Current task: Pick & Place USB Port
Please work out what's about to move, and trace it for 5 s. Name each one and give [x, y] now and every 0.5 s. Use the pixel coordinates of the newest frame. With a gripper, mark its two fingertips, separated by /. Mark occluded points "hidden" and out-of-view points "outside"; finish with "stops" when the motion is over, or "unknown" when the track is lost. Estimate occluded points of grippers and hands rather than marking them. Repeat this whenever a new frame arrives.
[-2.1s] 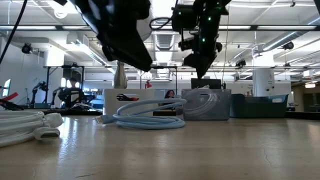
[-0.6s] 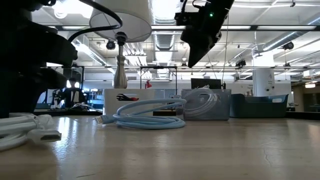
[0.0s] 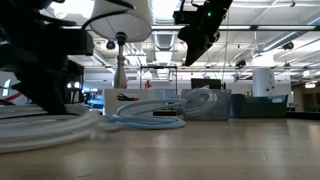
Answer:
white coiled cable: [35, 129] [84, 108] [120, 88] [127, 78] [132, 74] [137, 69] [141, 72] [145, 75] [155, 71] [169, 63] [183, 63]
light blue coiled cable: [147, 116] [152, 116] [157, 116] stops
white plastic bin: [129, 105] [129, 105] [129, 105] [129, 105] [129, 105] [129, 105] [129, 105] [129, 105] [133, 105] [139, 105] [144, 105]
robot's left gripper: [64, 118]/[62, 118] [104, 89]/[104, 90] [121, 58]/[121, 59] [123, 48]/[123, 48] [126, 42]/[127, 42] [128, 40]/[129, 40] [128, 41]/[129, 42] [129, 48]/[132, 51] stops
robot's right gripper: [188, 65]/[190, 64] [178, 66]/[180, 66] [169, 63]/[171, 65] [162, 57]/[164, 59] [153, 54]/[155, 57] [151, 52]/[152, 54] [153, 54]/[153, 55] [159, 60]/[160, 61] [175, 55]/[176, 55] [184, 47]/[185, 47] [190, 46]/[191, 45]

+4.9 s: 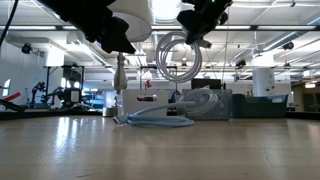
white coiled cable: [179, 57] [198, 86] [206, 94] [210, 101] stops
robot's left gripper: [128, 46]/[133, 49] [129, 48]/[133, 51] [129, 48]/[133, 51] [129, 48]/[133, 51] [129, 49]/[134, 52] [130, 52]/[134, 54] [130, 52]/[134, 55] [131, 53]/[135, 57] [134, 55]/[138, 60] [136, 57]/[139, 61] [136, 57]/[139, 62]
robot's right gripper: [189, 43]/[190, 42] [204, 68]/[205, 67] [211, 79]/[214, 77] [212, 73]/[217, 69] [205, 74]/[209, 71] [186, 67]/[190, 67] [178, 81]/[181, 82] [172, 101]/[175, 101] [178, 120]/[181, 118] [175, 114]/[177, 113] [177, 102]/[177, 102]

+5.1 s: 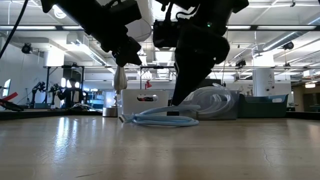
light blue coiled cable: [162, 117] [168, 118] [174, 119] [190, 111] [215, 79] [235, 54] [256, 62] [263, 72] [260, 84] [257, 97] [256, 100]
robot's right gripper: [174, 103]/[174, 102] [179, 125]/[179, 123] [181, 125]/[180, 123] [203, 112]/[203, 112] [218, 62]/[218, 62] [230, 32]/[230, 32] [245, 53]/[245, 53] [244, 68]/[244, 68] [244, 77]/[244, 77] [244, 84]/[246, 83] [243, 86]/[246, 84]

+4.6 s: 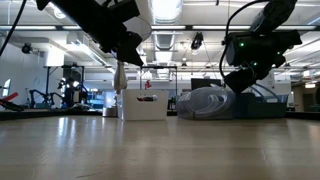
robot's left gripper: [136, 59]/[141, 62] [136, 59]/[141, 63] [136, 59]/[141, 63] [136, 59]/[141, 62] [137, 59]/[141, 63] [146, 51]/[150, 54] [156, 48]/[159, 51] [168, 41]/[172, 43] [176, 35]/[180, 35] stops
robot's right gripper: [243, 84]/[245, 83] [242, 86]/[246, 83] [233, 82]/[237, 78] [221, 75]/[224, 72] [223, 59]/[227, 59] [308, 84]/[314, 84] outside outside outside outside outside

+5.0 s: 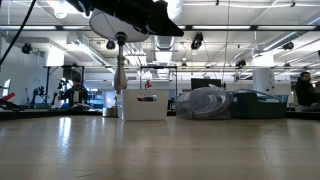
light blue coiled cable: hidden hidden [301, 95] [261, 54] [247, 46] [250, 60] [264, 78] [265, 90] [270, 96] [270, 98] [268, 100]
robot's left gripper: [177, 34]/[181, 35] [177, 34]/[181, 34] [176, 36]/[180, 37] [168, 55]/[172, 55] [161, 67]/[165, 66] stops
robot's right gripper: outside outside outside [250, 52]/[250, 52] [234, 45]/[234, 45] [232, 57]/[233, 57] [246, 82]/[247, 82] [244, 95]/[244, 94] [248, 99]/[249, 99] [248, 101]/[252, 99] [234, 92]/[238, 90]

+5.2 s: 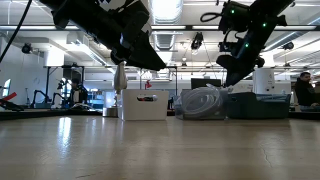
robot's left gripper: [159, 68]/[163, 66] [159, 68]/[163, 67] [168, 54]/[171, 53] [174, 40]/[178, 38] [173, 42]/[177, 41] stops
robot's right gripper: [227, 86]/[231, 85] [222, 79]/[226, 80] [238, 68]/[241, 73] [301, 44]/[286, 65] outside outside outside outside outside outside outside

